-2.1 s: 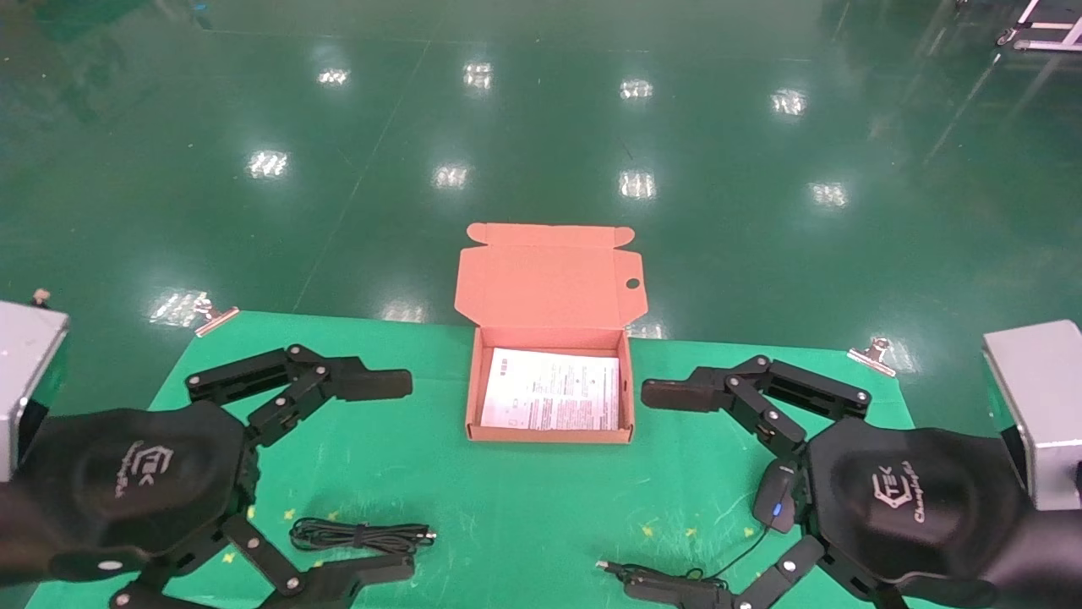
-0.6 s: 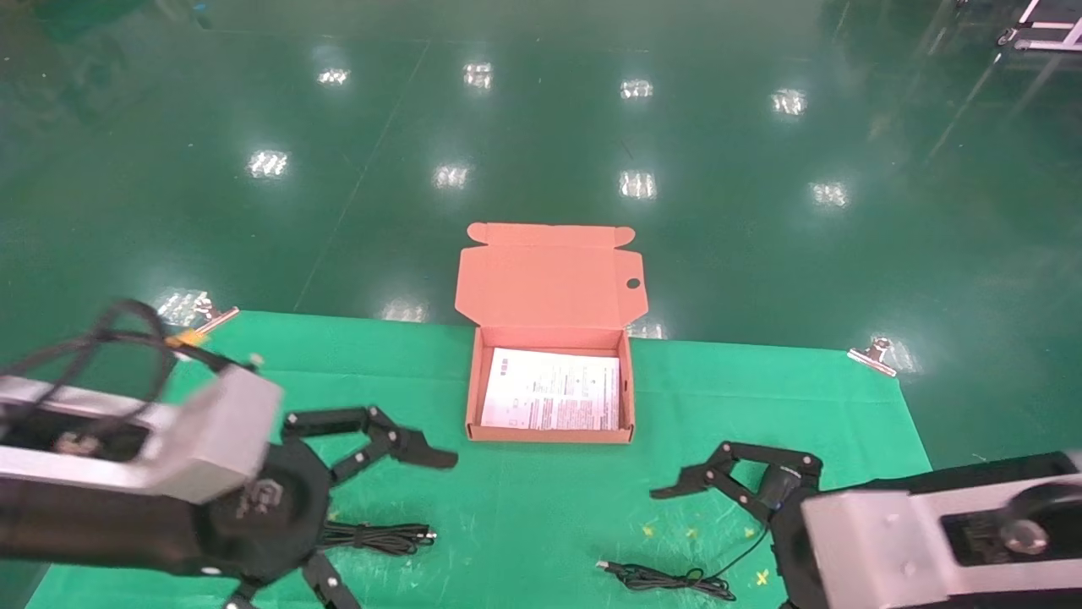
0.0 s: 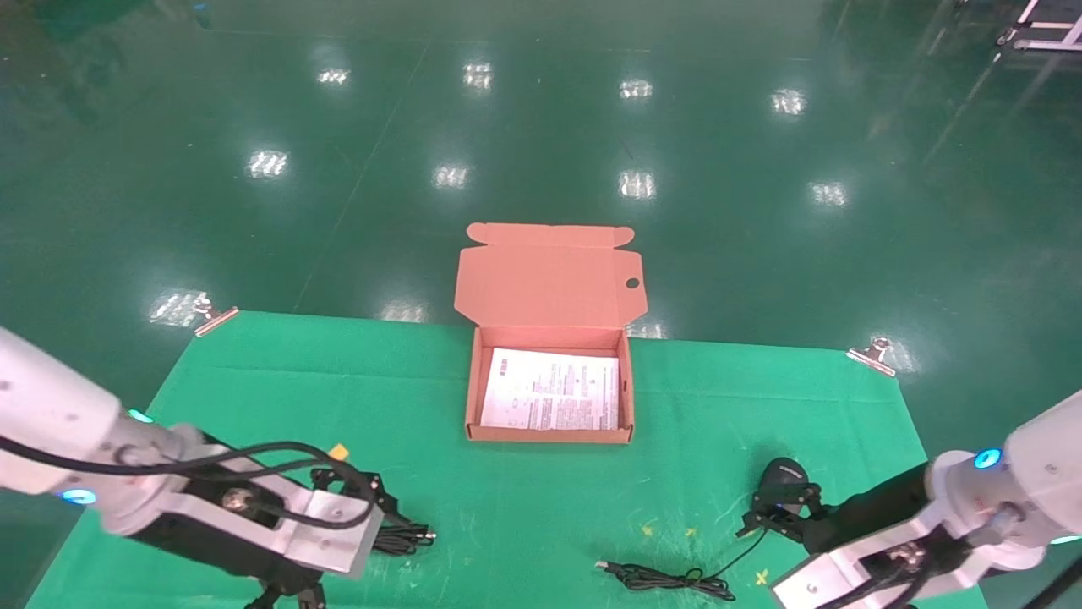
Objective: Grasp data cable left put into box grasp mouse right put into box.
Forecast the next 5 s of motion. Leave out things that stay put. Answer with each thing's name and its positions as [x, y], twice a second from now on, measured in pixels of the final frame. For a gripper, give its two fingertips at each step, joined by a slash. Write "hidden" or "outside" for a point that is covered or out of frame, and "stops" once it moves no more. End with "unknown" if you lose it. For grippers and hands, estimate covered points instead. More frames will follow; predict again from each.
black coiled data cable: [362, 536] [362, 536] [362, 536] [362, 536] [362, 536] [363, 536] [366, 534] [360, 521] [350, 432] [358, 303] [378, 247]
black wired mouse: [779, 492] [779, 492] [779, 492] [779, 492] [779, 492] [779, 492] [779, 492] [781, 488] [767, 443] [714, 356] [647, 287]
robot's left gripper: outside/[400, 538] [351, 589]/[373, 511] [354, 578]/[361, 509] [355, 576]/[360, 509] [353, 572]/[358, 507] [357, 565]/[360, 515] [360, 553]/[362, 529] [359, 541]/[359, 534] [338, 452]/[338, 446] [366, 282]/[366, 276] [396, 206]/[395, 200]
robot's right gripper: outside/[735, 557] [761, 603]/[727, 526] [721, 597]/[708, 522] outside/[693, 542] outside/[688, 545] [695, 607]/[688, 552] [691, 592]/[688, 567] [693, 577]/[692, 570] [731, 464]/[731, 459] [677, 225]/[679, 219] [602, 117]/[603, 111]

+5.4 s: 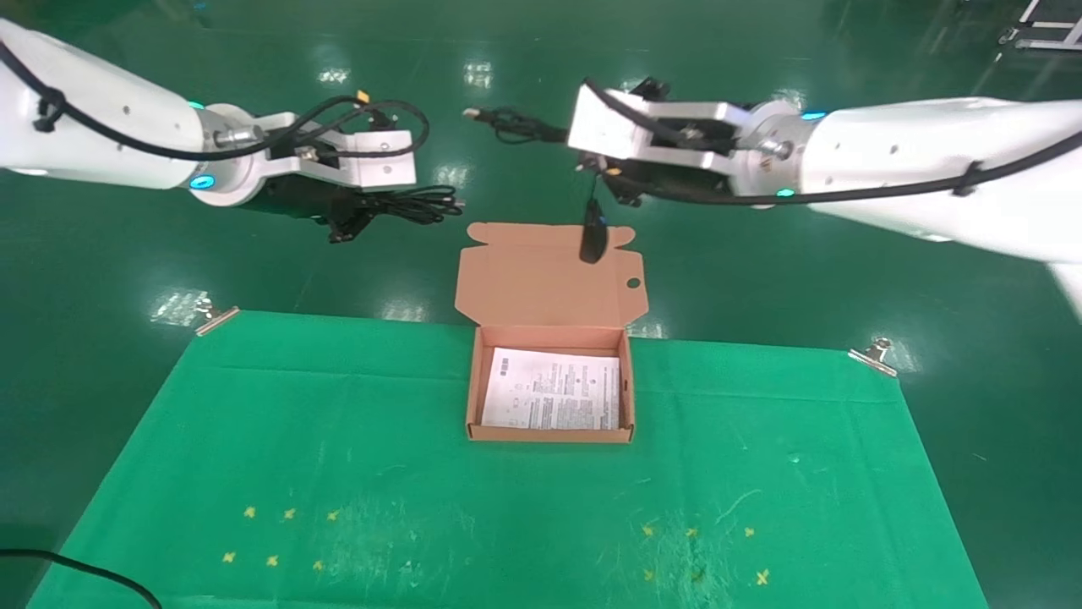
black coiled data cable: [394, 203] [316, 239] [287, 245] [293, 248] [329, 267] [428, 308] [527, 349] [567, 365] stops
black wired mouse: [593, 232] [556, 298] [504, 350] [531, 374] [533, 380] [534, 387] stops
robot's left gripper: [376, 213]/[375, 207] [300, 243]/[300, 237] [267, 254]/[266, 248] [266, 255]/[266, 248] [322, 275]/[322, 269] [459, 318]/[459, 312] [527, 355]/[528, 350] [539, 366]/[539, 360] [535, 313]/[537, 294] [525, 278]/[521, 231] [519, 369]/[500, 309]
robot's right gripper: [570, 144]/[571, 138] [524, 215]/[525, 210] [515, 285]/[516, 280] [543, 324]/[545, 319] [555, 325]/[558, 313] [627, 302]/[638, 266] [685, 304]/[704, 240] [698, 306]/[718, 234] [698, 243]/[722, 166] [697, 201]/[725, 120] [663, 312]/[692, 240]

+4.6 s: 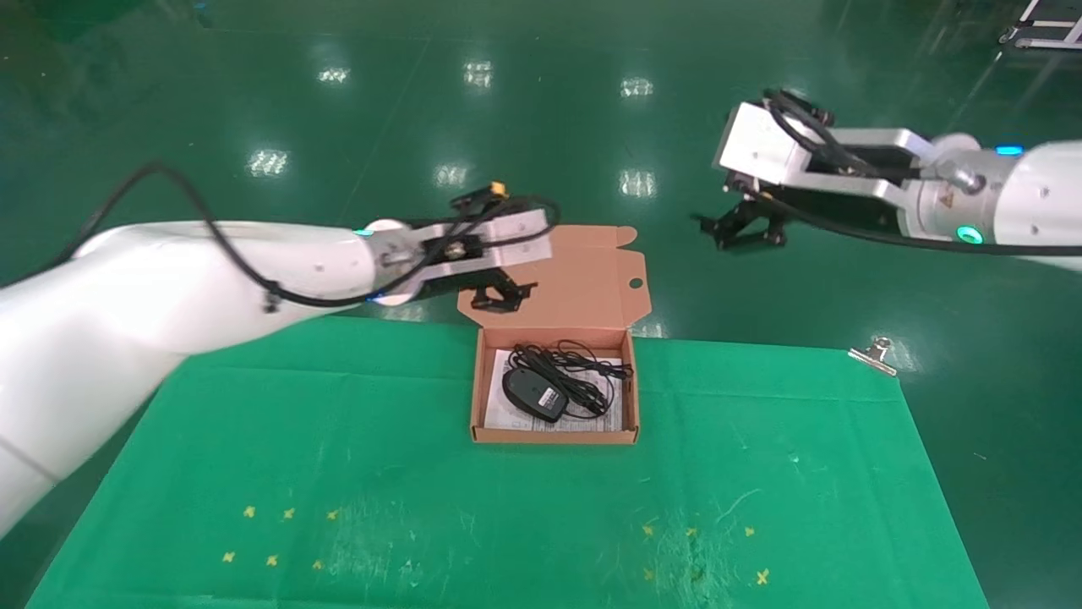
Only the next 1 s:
robot's left gripper: [522, 296]/[515, 246] [520, 382]/[499, 321] [514, 424]/[488, 355]
robot's right gripper: [692, 222]/[720, 143] [656, 331]/[684, 259] [627, 410]/[653, 332]

